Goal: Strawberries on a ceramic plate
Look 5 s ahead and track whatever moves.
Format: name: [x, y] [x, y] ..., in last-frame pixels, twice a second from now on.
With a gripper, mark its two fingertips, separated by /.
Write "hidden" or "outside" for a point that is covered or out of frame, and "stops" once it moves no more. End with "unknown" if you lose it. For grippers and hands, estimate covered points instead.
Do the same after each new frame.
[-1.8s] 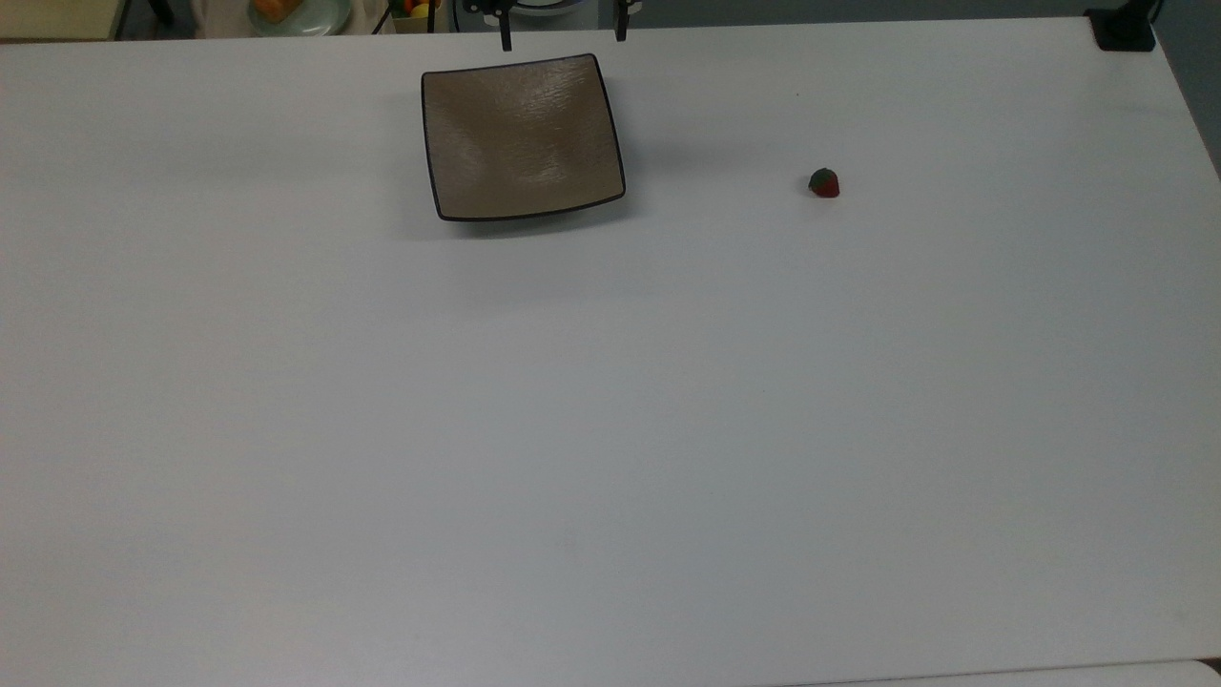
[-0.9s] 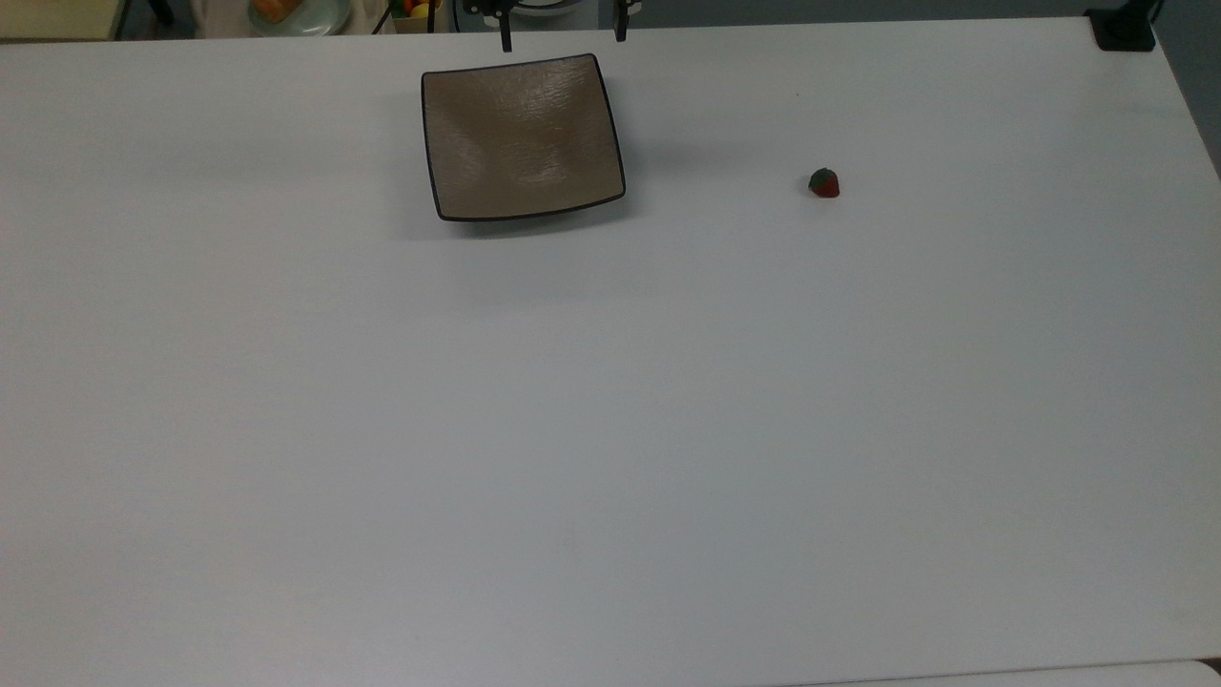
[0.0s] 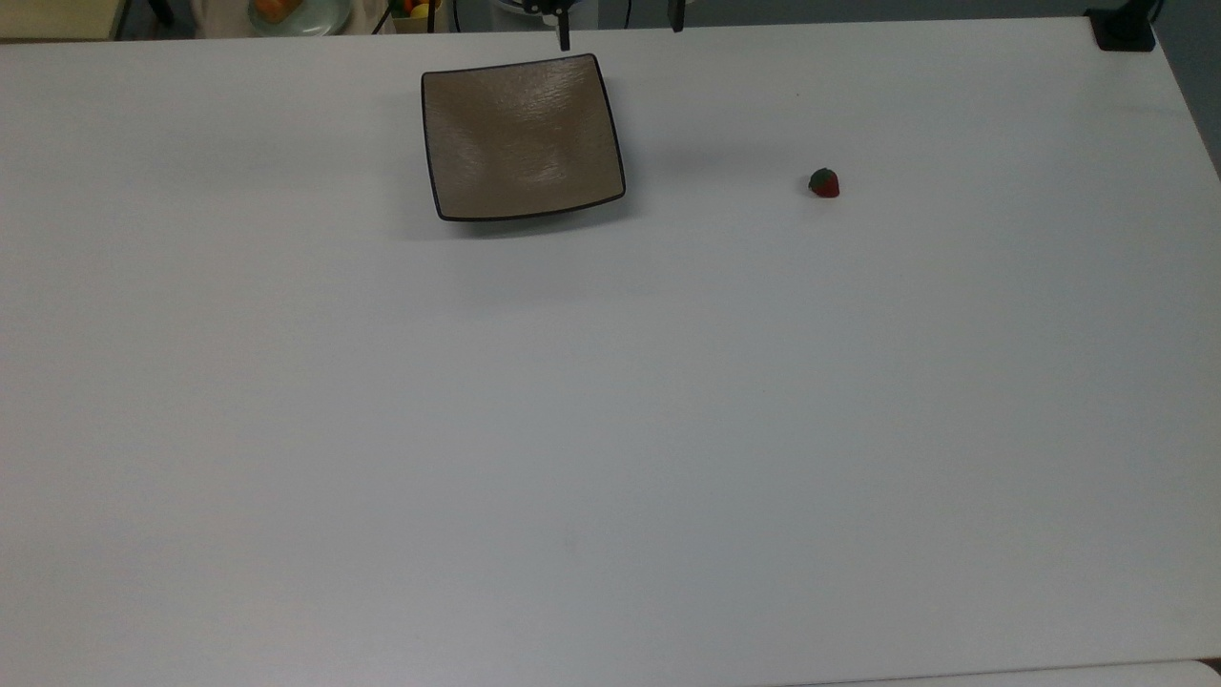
gripper: [565, 37]/[667, 22] [670, 42]/[764, 15] [764, 42]/[844, 7] [787, 82]/[858, 44] [794, 118]/[858, 80] [795, 148]/[855, 110] [799, 175]/[856, 137] [794, 187]/[849, 150] [802, 193]/[850, 159] [814, 188]/[835, 171] [814, 190]/[832, 176]

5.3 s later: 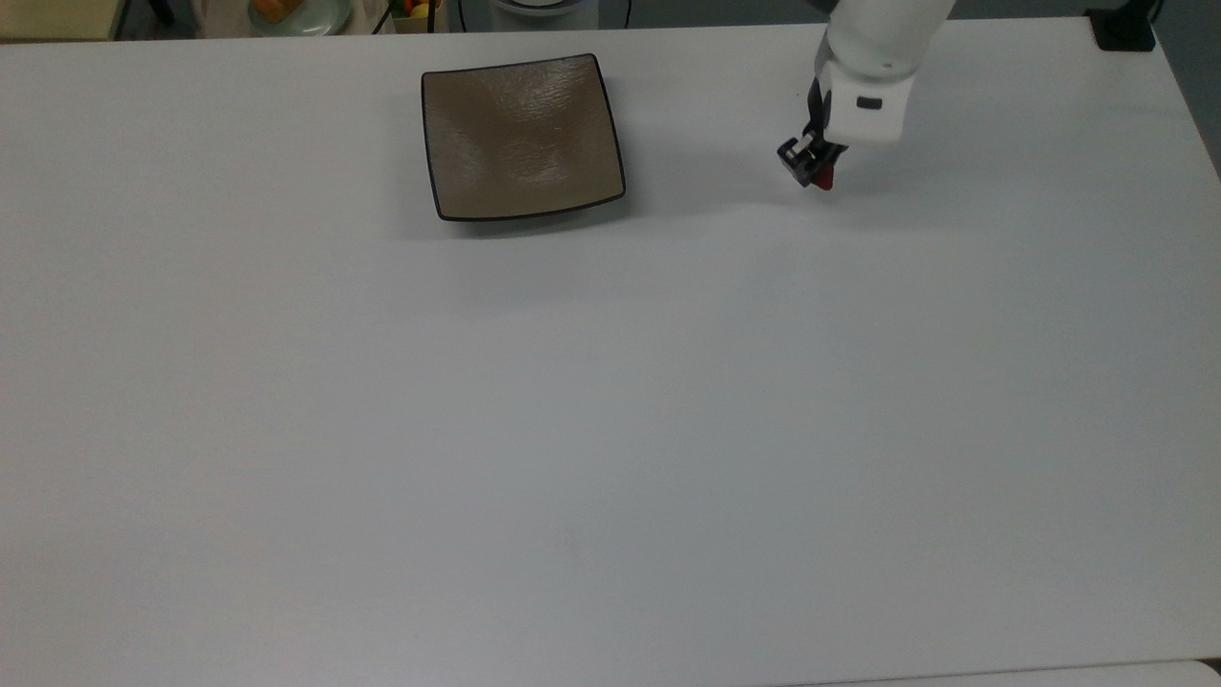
red strawberry: [820, 176] [776, 104] [664, 46] [561, 54] [504, 69] [514, 105] [519, 140] [525, 155] stops
gripper: [807, 181]/[826, 167] [754, 102]/[779, 90] [641, 41]/[670, 33] [543, 48]/[574, 43] [489, 63]/[519, 59] [500, 99]/[527, 95] [506, 135]/[532, 133] [516, 152]/[541, 149] [503, 153]/[558, 149] [481, 152]/[570, 155] [467, 82]/[570, 87]

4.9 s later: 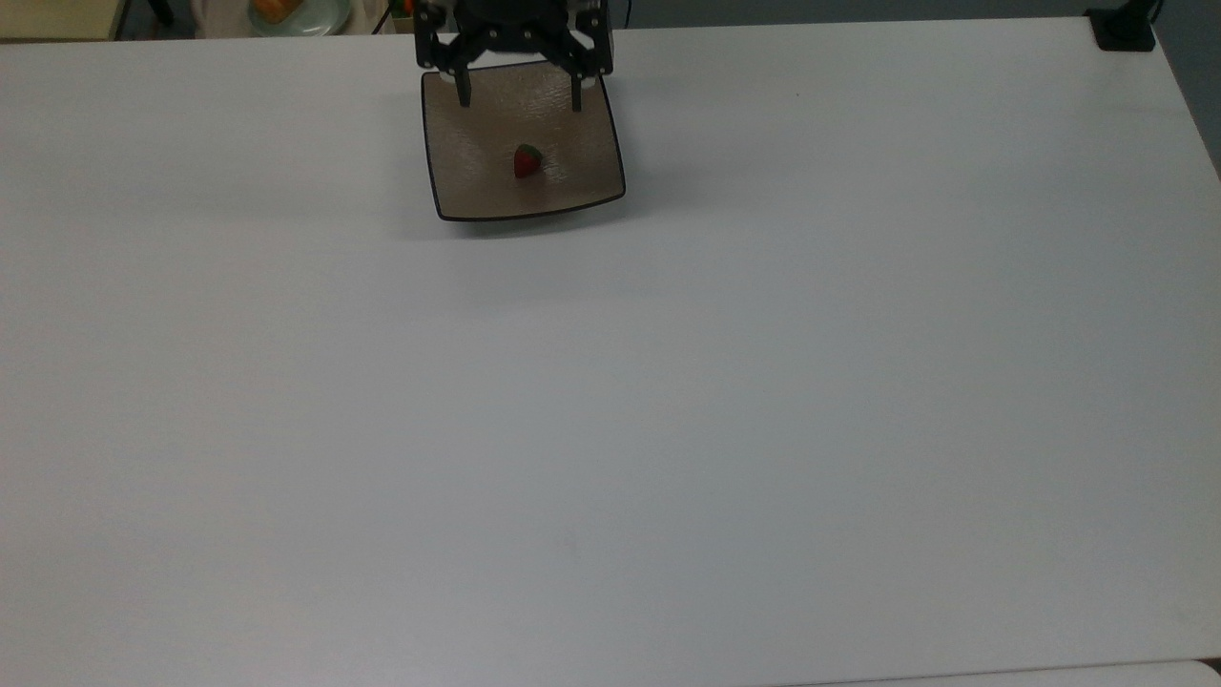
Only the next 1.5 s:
gripper: [470, 94]/[571, 99] [461, 52]/[567, 56] [471, 48]/[578, 48] [484, 50]/[590, 43]

